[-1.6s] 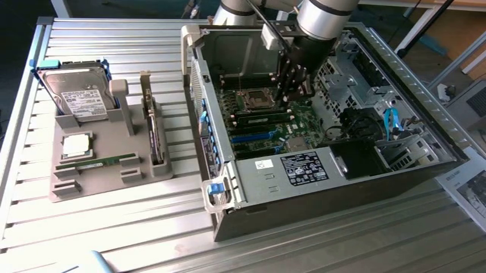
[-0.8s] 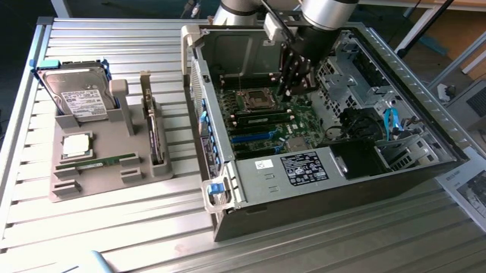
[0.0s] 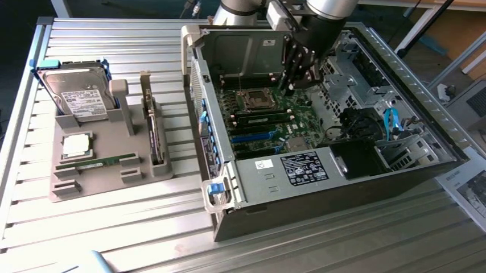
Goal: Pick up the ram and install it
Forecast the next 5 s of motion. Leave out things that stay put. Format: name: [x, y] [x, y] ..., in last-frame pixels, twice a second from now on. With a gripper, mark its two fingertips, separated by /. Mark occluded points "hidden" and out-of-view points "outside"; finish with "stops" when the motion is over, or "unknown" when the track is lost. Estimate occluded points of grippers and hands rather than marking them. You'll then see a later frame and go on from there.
black robot gripper: [287, 95]/[285, 92] [287, 94]/[285, 91] [287, 93]/[285, 90] [288, 92]/[285, 89] [288, 91]/[286, 88] [288, 91]/[286, 88] [288, 90]/[286, 87] [288, 90]/[286, 87] [290, 90]/[287, 87] [293, 90]/[290, 87] [296, 90]/[294, 87]

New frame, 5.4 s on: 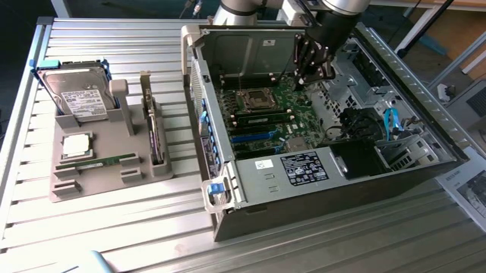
black robot gripper: [298, 90]/[295, 87] [299, 90]/[296, 87] [300, 91]/[297, 87] [301, 91]/[299, 88] [302, 92]/[300, 89] [303, 93]/[300, 90] [300, 97]/[298, 94] [298, 101]/[296, 98] [296, 105]/[293, 102] [293, 109]/[291, 106] [293, 110]/[291, 107]

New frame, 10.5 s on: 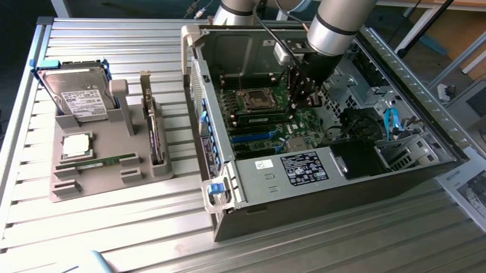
black robot gripper: [289, 113]/[287, 110] [280, 114]/[278, 111] [274, 114]/[272, 111] [268, 115]/[267, 112] [264, 115]/[262, 112] [263, 115]/[261, 112] stops

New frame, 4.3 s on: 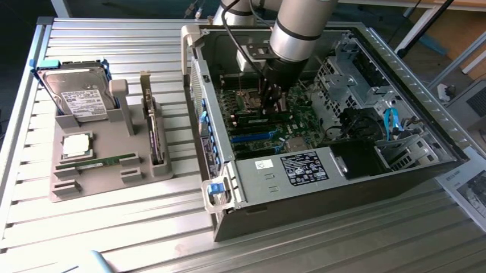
black robot gripper: [262, 118]/[260, 114] [261, 118]/[260, 115] [261, 118]/[260, 115] [261, 118]/[260, 115] [262, 117]/[260, 114] [262, 116]/[261, 113] [264, 114]/[262, 111] [261, 115]/[260, 112] [257, 116]/[256, 113] [251, 116]/[250, 113] [246, 116]/[245, 113]

